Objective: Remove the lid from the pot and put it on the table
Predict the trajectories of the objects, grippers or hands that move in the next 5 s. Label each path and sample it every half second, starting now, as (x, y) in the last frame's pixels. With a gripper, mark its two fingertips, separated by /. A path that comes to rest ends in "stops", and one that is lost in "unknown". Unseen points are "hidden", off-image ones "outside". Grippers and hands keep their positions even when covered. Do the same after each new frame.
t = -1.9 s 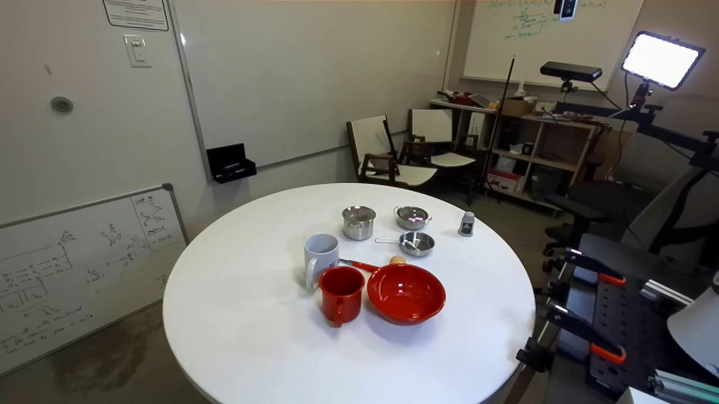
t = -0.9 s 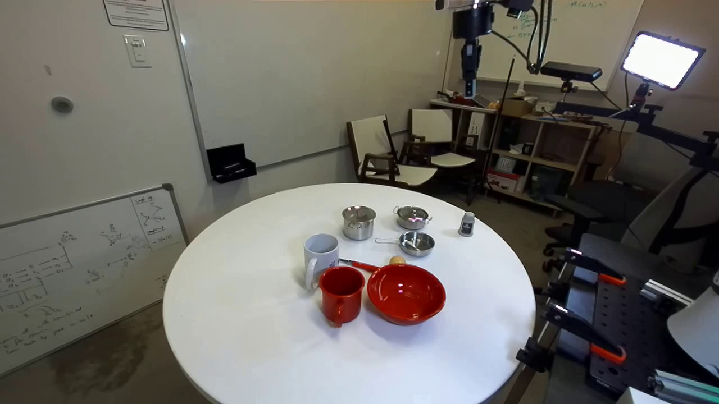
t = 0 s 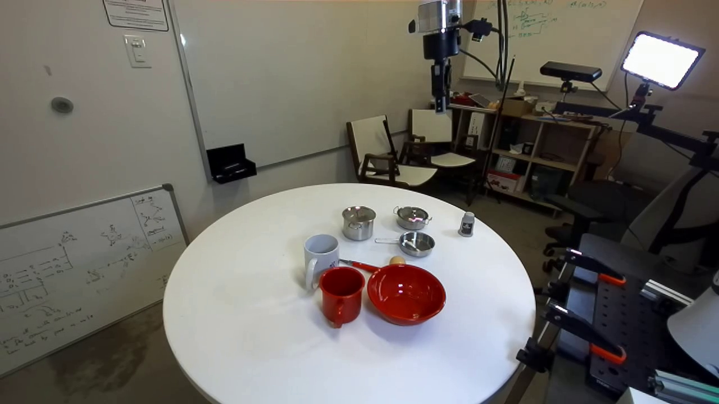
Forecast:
gripper: (446, 104)/(441, 113) (413, 133)/(404, 143) (381, 163)/(371, 172) (373, 178)/(361, 188) (370, 188)/(357, 198) (368, 198)/(355, 208) (367, 204)/(353, 214) (369, 204)/(356, 213) (367, 210)/(362, 213) (365, 211)/(364, 211) (361, 199)/(360, 199)

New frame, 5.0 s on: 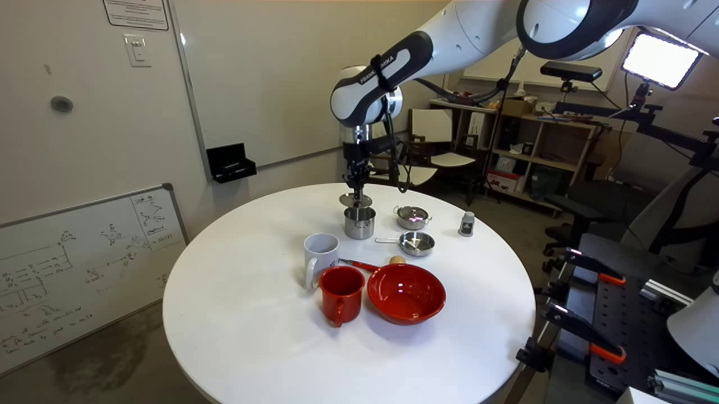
round steel pot lid: (355, 200) (375, 198) (395, 196) (429, 220) (457, 229) (458, 227) (467, 235) (465, 240) (461, 244) (457, 249) (456, 250)
gripper: (361, 199)/(360, 199) (374, 174)/(373, 174) (401, 197)/(400, 197) (430, 221)/(429, 221) (460, 228)/(459, 228) (461, 226)/(460, 226) (471, 235)/(470, 235) (466, 236)/(466, 236) (463, 245)/(462, 245) (459, 249)/(458, 249) (472, 244)/(452, 244)

